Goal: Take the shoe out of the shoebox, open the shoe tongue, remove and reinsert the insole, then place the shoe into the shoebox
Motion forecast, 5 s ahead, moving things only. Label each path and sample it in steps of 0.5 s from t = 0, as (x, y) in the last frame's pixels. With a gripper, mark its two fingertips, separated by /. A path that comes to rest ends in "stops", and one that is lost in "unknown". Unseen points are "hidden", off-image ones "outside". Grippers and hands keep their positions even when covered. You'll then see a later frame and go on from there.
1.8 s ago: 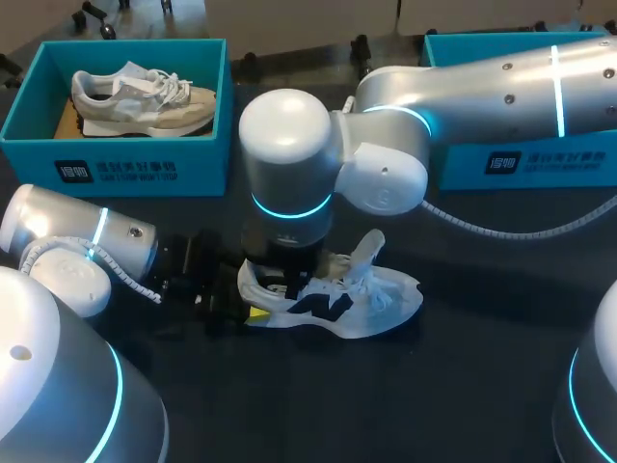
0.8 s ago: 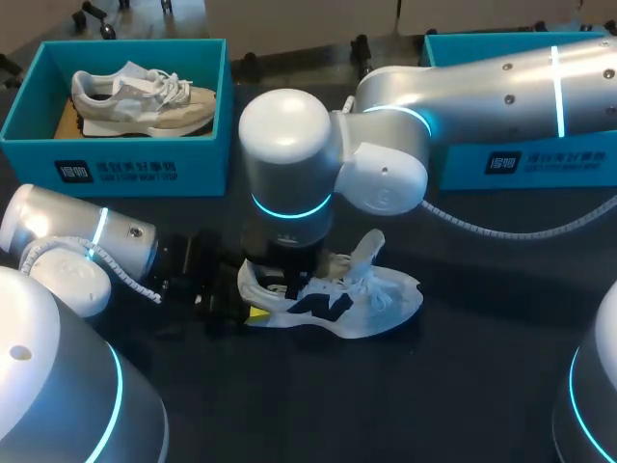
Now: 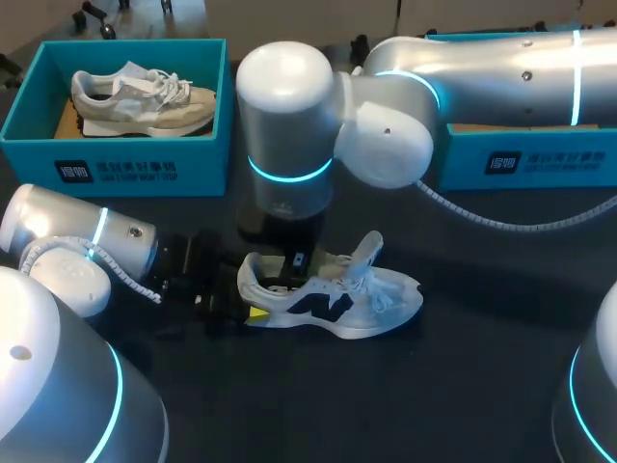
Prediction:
black insole: (328, 299) (328, 299) (328, 299) (328, 299) (328, 299) (328, 300) (328, 300) (328, 298) (327, 293) (321, 286) (311, 280)
robot's right gripper: (302, 278)/(302, 278) (297, 294)/(301, 283) (296, 296)/(301, 282) (294, 305)/(302, 284) (296, 301)/(298, 296) (295, 304)/(296, 301) (298, 304)/(299, 301) (304, 293)/(304, 291) (313, 286)/(314, 284) (301, 268)/(302, 267) (284, 260)/(284, 259)

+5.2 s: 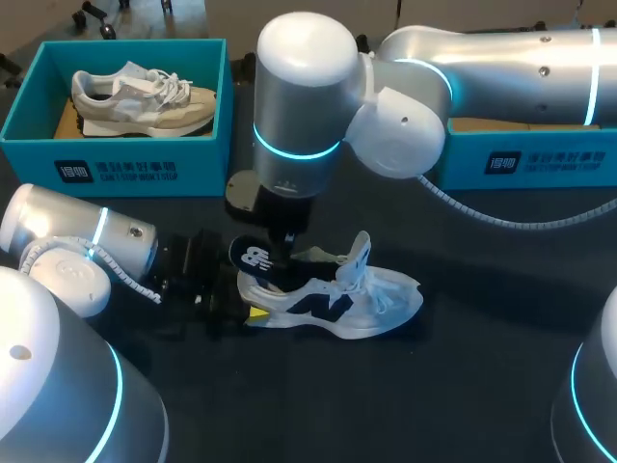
black insole: (307, 279) (307, 279) (307, 279) (307, 279) (307, 279) (307, 279) (307, 279) (307, 280) (307, 280) (308, 282) (304, 264)
robot's right gripper: (280, 263)/(282, 256) (277, 272)/(288, 235) (285, 273)/(297, 232) (282, 264)/(292, 227) (282, 263)/(288, 231) (276, 262)/(278, 241) (271, 273)/(273, 255) (270, 275)/(270, 261) (270, 277)/(271, 266) (270, 271)/(270, 270) (269, 245)/(269, 244)

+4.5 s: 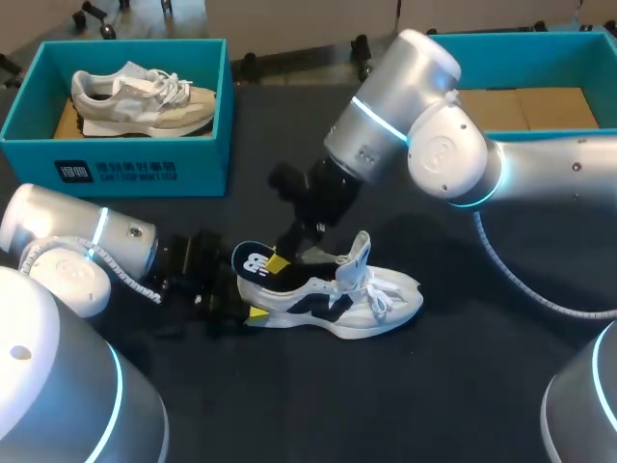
black insole: (308, 282) (304, 264) (300, 247) (297, 230) (299, 220) (300, 218) (300, 218) (299, 216) (295, 199) (285, 175) (279, 139)
robot's right gripper: (270, 271)/(270, 270) (269, 245)/(269, 244) (270, 214)/(270, 213) (266, 187)/(267, 186) (271, 177)/(271, 176) (271, 177)/(272, 175) (271, 177)/(272, 175) (271, 177)/(271, 176) (265, 157)/(266, 156) (256, 134)/(257, 132) (258, 104)/(258, 103)

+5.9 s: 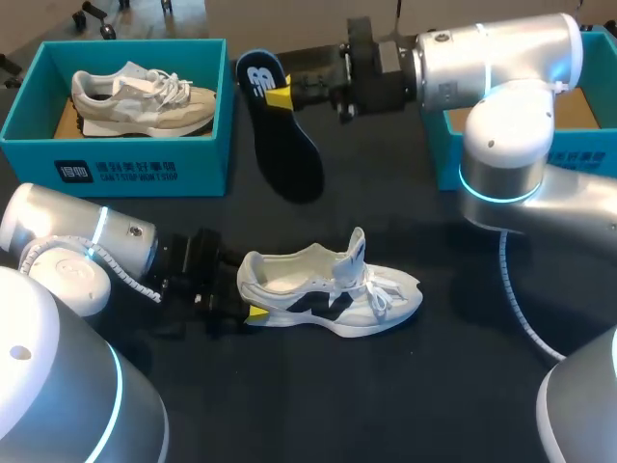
black insole: (281, 129) (288, 111) (291, 97) (300, 103) (309, 115) (321, 113) (336, 117) (346, 139) (349, 163) (358, 167) (367, 172)
robot's right gripper: (267, 97)/(267, 96) (273, 74)/(273, 74) (274, 46)/(274, 45) (282, 50)/(282, 50) (290, 61)/(290, 61) (295, 58)/(296, 58) (320, 51)/(320, 51) (325, 77)/(325, 77) (329, 107)/(330, 107) (345, 113)/(345, 113) (352, 112)/(352, 112)

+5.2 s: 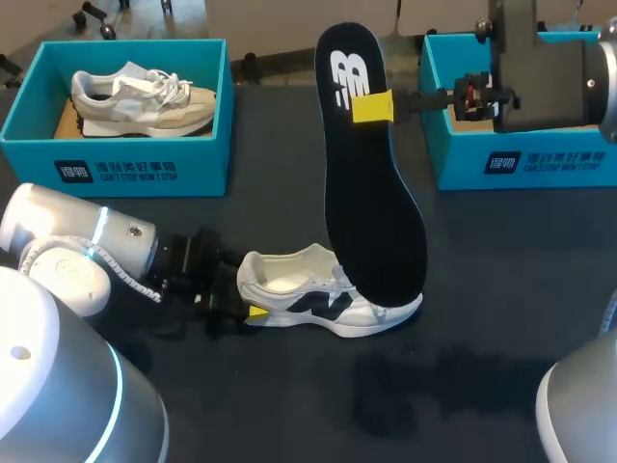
robot's left gripper: (268, 277)/(266, 313) (268, 277)/(266, 313) (261, 270)/(259, 311) (251, 259)/(245, 301) (245, 254)/(236, 296) (241, 246)/(232, 290) (244, 247)/(235, 291) (253, 242)/(244, 285) (261, 241)/(251, 285) (263, 241)/(252, 286) (275, 230)/(266, 273)

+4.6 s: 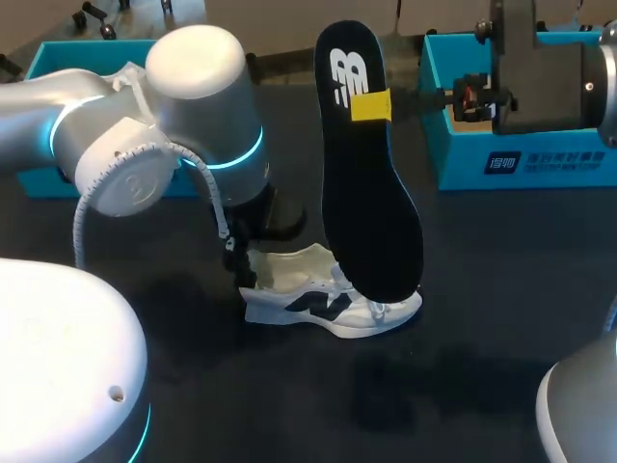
white and black sneaker: (328, 292) (328, 292) (328, 292) (328, 292) (327, 292) (321, 287) (313, 275) (311, 264) (316, 263) (317, 268) (319, 273)
robot's left gripper: (263, 241)/(252, 286) (278, 227)/(269, 270) (303, 233)/(298, 275) (320, 247)/(315, 285) (316, 266)/(315, 275) (310, 267)/(308, 269) (308, 250)/(307, 251) (316, 244)/(314, 244) (324, 244)/(321, 244) (325, 257)/(323, 257) (355, 248)/(329, 250)

